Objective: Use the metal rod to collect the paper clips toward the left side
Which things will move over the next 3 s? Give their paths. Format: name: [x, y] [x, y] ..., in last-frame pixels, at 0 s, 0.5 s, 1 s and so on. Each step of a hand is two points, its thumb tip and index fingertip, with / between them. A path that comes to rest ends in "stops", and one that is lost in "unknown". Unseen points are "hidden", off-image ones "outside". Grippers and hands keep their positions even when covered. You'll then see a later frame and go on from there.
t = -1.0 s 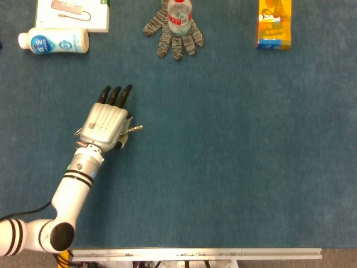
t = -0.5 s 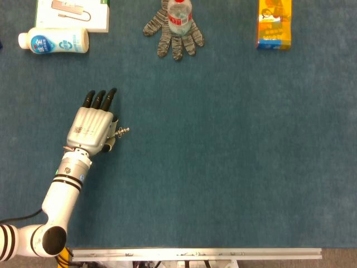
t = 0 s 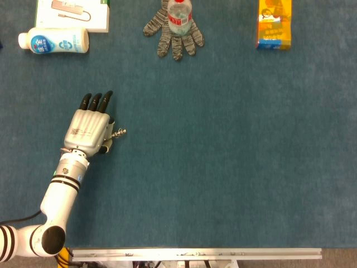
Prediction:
beaded metal rod: [110, 137] [104, 140] [86, 147] [65, 152] [58, 152] stops
silver paper clip: [119, 132] [114, 136] [96, 143] [78, 151] [73, 154] stops
silver paper clip: [116, 135] [111, 137] [93, 145] [77, 156] [72, 160] stops
five-fingered robot hand: [109, 140]/[108, 135] [103, 143]/[102, 138] [85, 150]/[83, 146] [61, 155]/[60, 150] [46, 152]/[44, 123] [18, 133]/[16, 103] outside

